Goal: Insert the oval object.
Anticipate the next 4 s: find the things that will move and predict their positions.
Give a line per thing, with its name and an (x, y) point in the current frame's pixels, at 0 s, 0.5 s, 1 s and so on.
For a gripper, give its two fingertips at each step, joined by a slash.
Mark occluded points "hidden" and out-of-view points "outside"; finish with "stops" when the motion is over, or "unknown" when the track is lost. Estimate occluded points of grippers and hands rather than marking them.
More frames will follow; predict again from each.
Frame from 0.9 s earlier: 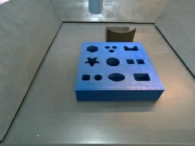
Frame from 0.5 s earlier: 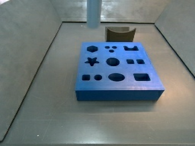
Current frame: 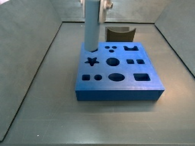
gray-blue oval peg: (92, 25) (94, 41) (95, 55) (96, 62) (104, 62) (112, 62) (119, 64) (119, 71) (118, 76)
gripper: (102, 20)/(86, 16) (101, 36)/(89, 30) (101, 57)/(94, 49) (100, 64)/(98, 54) (107, 65)/(108, 56) (116, 64)/(117, 56) (123, 66)/(123, 57) (122, 73)/(123, 65) (120, 79)/(121, 70)

